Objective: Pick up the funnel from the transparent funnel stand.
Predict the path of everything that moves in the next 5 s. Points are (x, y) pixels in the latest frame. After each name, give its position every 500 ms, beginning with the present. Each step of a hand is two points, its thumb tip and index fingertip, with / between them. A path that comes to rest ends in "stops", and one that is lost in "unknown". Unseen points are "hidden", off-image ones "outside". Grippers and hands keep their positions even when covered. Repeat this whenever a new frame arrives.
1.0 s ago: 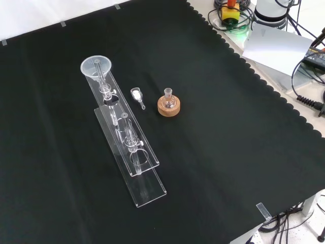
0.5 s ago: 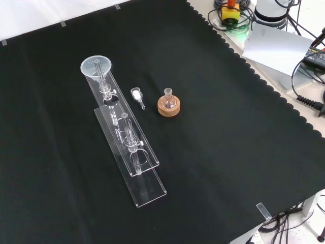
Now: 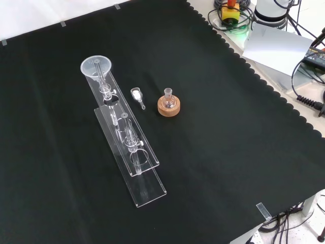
white robot hand: outside outside outside (121, 25)/(76, 15) (117, 44)/(70, 38) (119, 54)/(71, 49) (120, 63)/(72, 61) (121, 69)/(72, 69) (121, 71)/(72, 71) (121, 73)/(72, 74) (121, 72)/(71, 75)

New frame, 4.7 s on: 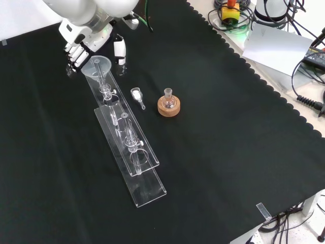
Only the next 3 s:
translucent plastic funnel: (96, 69) (96, 69) (96, 69) (96, 69) (96, 69) (96, 65) (95, 60)
white robot hand: (121, 74)/(72, 75) (120, 72)/(71, 75) (119, 71)/(70, 75) (119, 71)/(71, 76) (119, 70)/(72, 74) (118, 67)/(71, 70) (118, 63)/(69, 64)

